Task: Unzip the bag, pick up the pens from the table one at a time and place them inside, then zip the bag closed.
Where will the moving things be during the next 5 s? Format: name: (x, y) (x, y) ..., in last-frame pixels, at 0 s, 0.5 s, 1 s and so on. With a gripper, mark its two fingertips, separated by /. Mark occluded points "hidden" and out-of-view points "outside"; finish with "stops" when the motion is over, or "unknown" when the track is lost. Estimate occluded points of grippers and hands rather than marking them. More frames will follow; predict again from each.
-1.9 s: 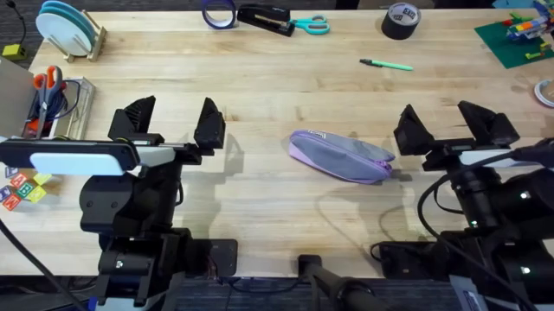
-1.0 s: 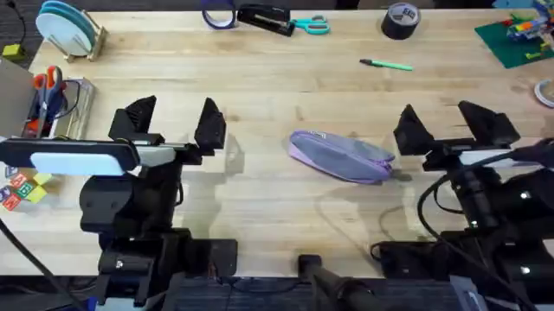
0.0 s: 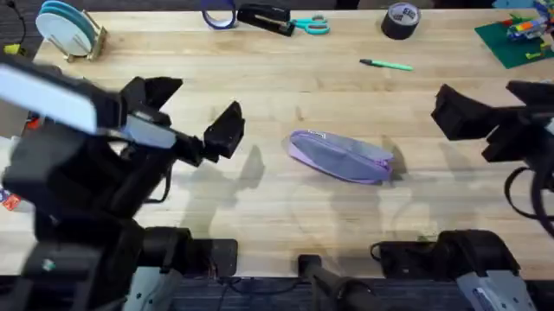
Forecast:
robot's left gripper: (185, 79)/(234, 100) (227, 55)/(264, 101) (243, 56)/(274, 106) (247, 59)/(276, 110) (258, 72)/(282, 122) (274, 85)/(289, 129) (276, 85)/(291, 128) (282, 97)/(294, 136) (298, 111)/(307, 147) (309, 125)/(315, 159) (311, 129)/(315, 150)
robot's right gripper: (447, 85)/(508, 82) (446, 100)/(506, 95) (432, 122)/(485, 115) (415, 149)/(460, 139) stops

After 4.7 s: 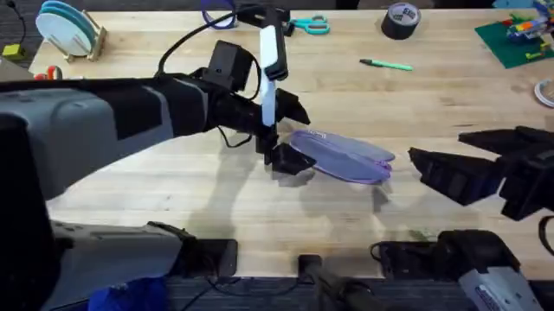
robot's left gripper: (310, 124)/(315, 158) (313, 139)/(313, 140) stops
robot's right gripper: (416, 147)/(461, 135) (416, 147)/(461, 135) (416, 147)/(460, 136) (417, 144)/(452, 155) (418, 142)/(451, 157) (408, 158)/(442, 170) (393, 160)/(425, 173) (386, 156)/(417, 169) (379, 158)/(407, 172) (378, 154)/(404, 172) (378, 151)/(403, 171)

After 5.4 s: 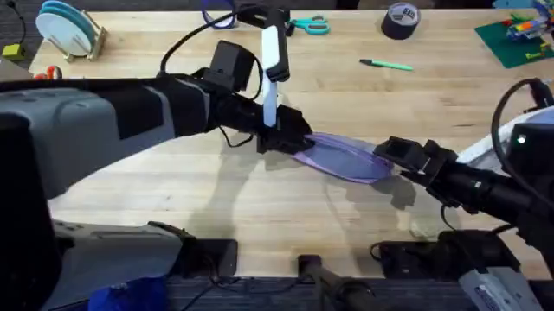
robot's right gripper: (378, 151)/(403, 171) (370, 154)/(392, 172) (373, 155)/(387, 166) (376, 159)/(380, 162) (378, 156)/(378, 156) (382, 146)/(382, 146) (385, 141)/(385, 141) (388, 136)/(388, 136) (388, 136)/(388, 136) (385, 138)/(385, 138) (383, 140)/(383, 140)

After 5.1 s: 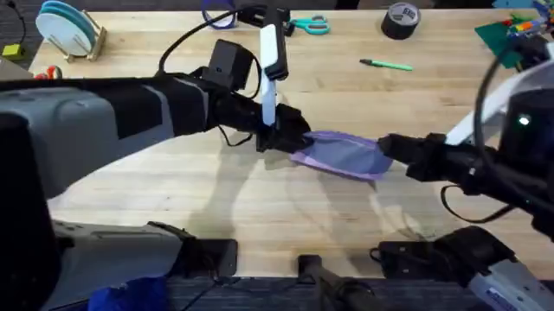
purple and grey zip pouch: (343, 155) (338, 154) (333, 154) (329, 154) (332, 156) stops
robot's right gripper: (381, 140)/(381, 140) (375, 133)/(375, 133) (354, 143)/(354, 143) (339, 138)/(339, 138) (320, 134)/(320, 134) (333, 126)/(334, 126) (349, 124)/(389, 112) (372, 124)/(418, 124) (388, 138)/(432, 151) (402, 143)/(444, 168) (419, 151)/(460, 178)

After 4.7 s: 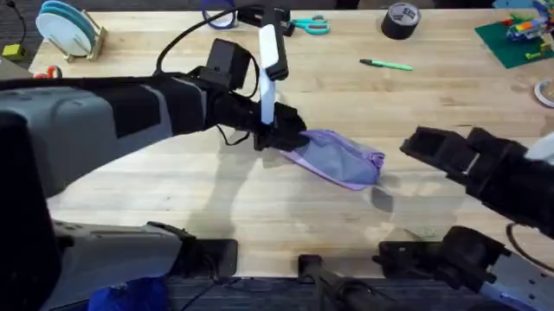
robot's right gripper: (411, 149)/(453, 174) (420, 153)/(462, 180) (415, 150)/(457, 176) (393, 148)/(430, 174) (378, 150)/(412, 174) (369, 152)/(399, 176) (365, 153)/(394, 176) (362, 154)/(384, 171) (366, 154)/(382, 168) (372, 159)/(375, 161) (375, 154)/(375, 154)

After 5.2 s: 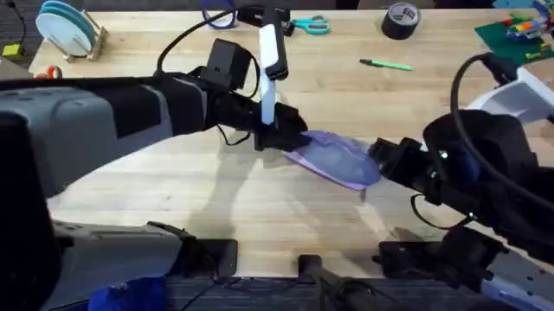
purple and grey zip pouch: (336, 158) (338, 156) (339, 157) (337, 157) (336, 154) (336, 151) (337, 148) stops
robot's right gripper: (376, 150)/(376, 150) (378, 144)/(378, 144) (380, 145)/(380, 145) (364, 140)/(364, 140) (351, 133)/(352, 133) (352, 124)/(352, 124) (358, 117)/(358, 117) (349, 123)/(349, 123) (335, 121)/(335, 121) (335, 120)/(335, 120) (351, 116)/(352, 116)

